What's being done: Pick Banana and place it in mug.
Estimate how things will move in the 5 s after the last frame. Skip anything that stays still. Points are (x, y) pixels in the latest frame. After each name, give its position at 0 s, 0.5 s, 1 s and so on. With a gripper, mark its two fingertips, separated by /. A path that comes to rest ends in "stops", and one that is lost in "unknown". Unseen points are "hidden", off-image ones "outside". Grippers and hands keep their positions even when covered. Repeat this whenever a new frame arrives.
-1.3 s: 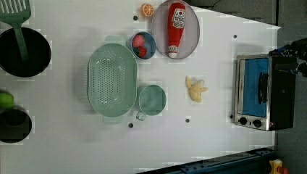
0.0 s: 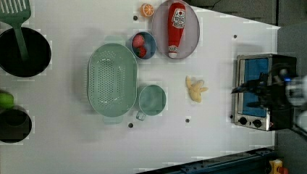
yellow peeled toy banana: (196, 89) (196, 89) (196, 89) (195, 90) (195, 87) (196, 89) (221, 92) (250, 90) (222, 93) (178, 102) (155, 104)
black robot gripper: (232, 92)/(247, 105) (207, 91)/(222, 100) (192, 91)/(207, 98) (188, 90)/(199, 96) (188, 87)/(195, 91) (190, 89)/(194, 91) (215, 90)/(219, 92) (241, 86)/(245, 88) (213, 89)/(218, 91) (169, 100)/(174, 101) (150, 101)/(159, 107)

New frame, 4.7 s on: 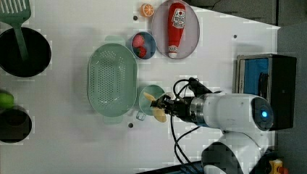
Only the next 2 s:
yellow peeled toy banana: (158, 106) (152, 101) (148, 99) stops
black robot gripper: (150, 105)/(154, 106) (150, 98)/(162, 107) (160, 93)/(176, 108) (223, 85)/(240, 104) (278, 74)/(295, 97)

